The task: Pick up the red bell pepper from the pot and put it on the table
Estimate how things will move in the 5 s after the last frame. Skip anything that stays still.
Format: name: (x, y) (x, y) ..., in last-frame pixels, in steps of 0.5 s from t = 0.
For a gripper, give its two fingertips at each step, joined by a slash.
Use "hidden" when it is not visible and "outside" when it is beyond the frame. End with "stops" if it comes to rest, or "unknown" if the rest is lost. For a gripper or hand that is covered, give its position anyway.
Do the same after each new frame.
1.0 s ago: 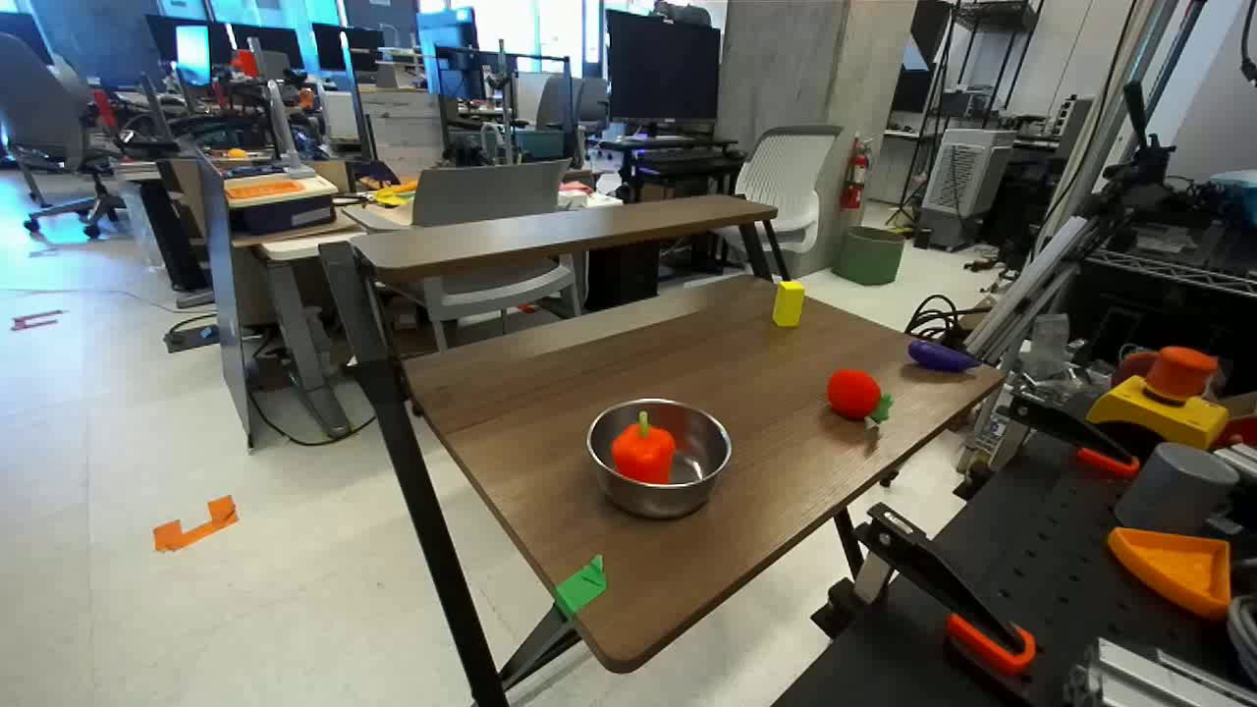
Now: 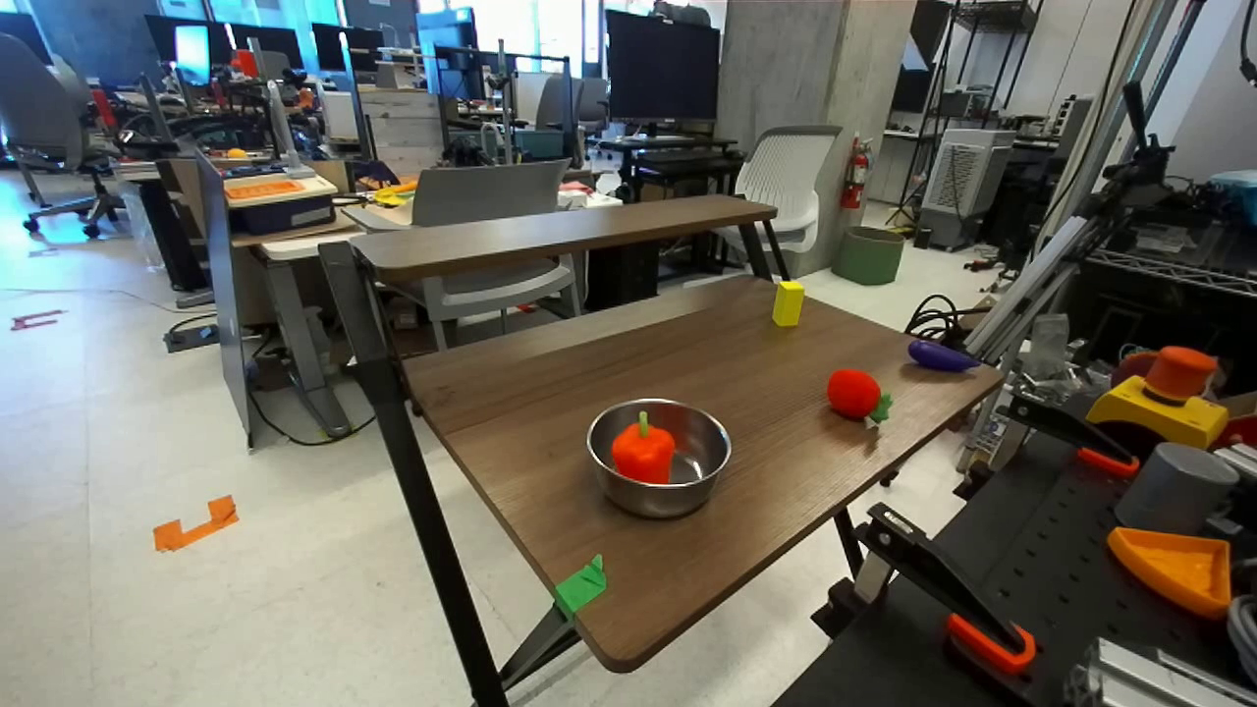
red bell pepper: (642, 452) (642, 452) (642, 452) (642, 452) (642, 452) (642, 452) (642, 452) (643, 452) (648, 452) (652, 431) (648, 368)
black robot gripper: outside outside outside (620, 171)/(714, 138) (602, 295)/(687, 246) (599, 391)/(677, 332) (628, 434)/(699, 374) (627, 460)/(693, 397) (621, 470)/(673, 415) (630, 449)/(662, 410) (624, 378)/(664, 344)

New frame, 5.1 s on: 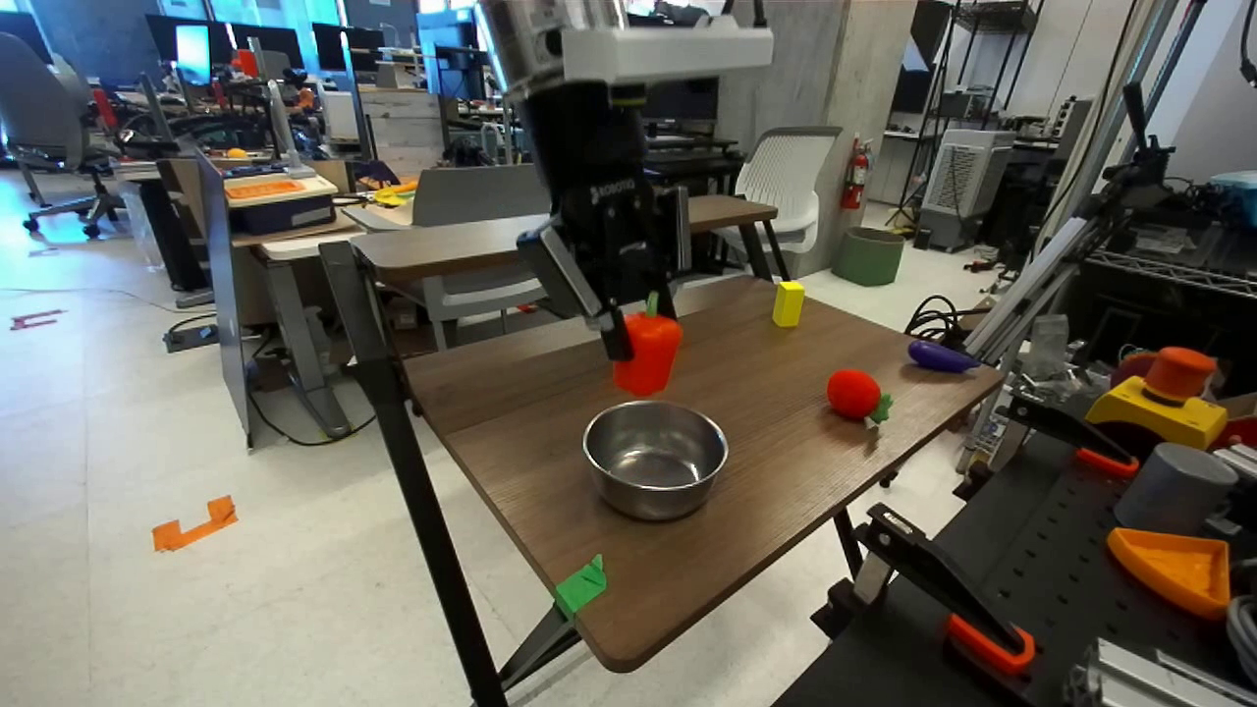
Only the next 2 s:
red bell pepper: (646, 352) (668, 338) (690, 325) (697, 334) (695, 348)
black robot gripper: (623, 359)/(664, 326) (646, 345)/(686, 319) (670, 330)/(708, 311) (675, 336)/(717, 318) (670, 348)/(717, 328)

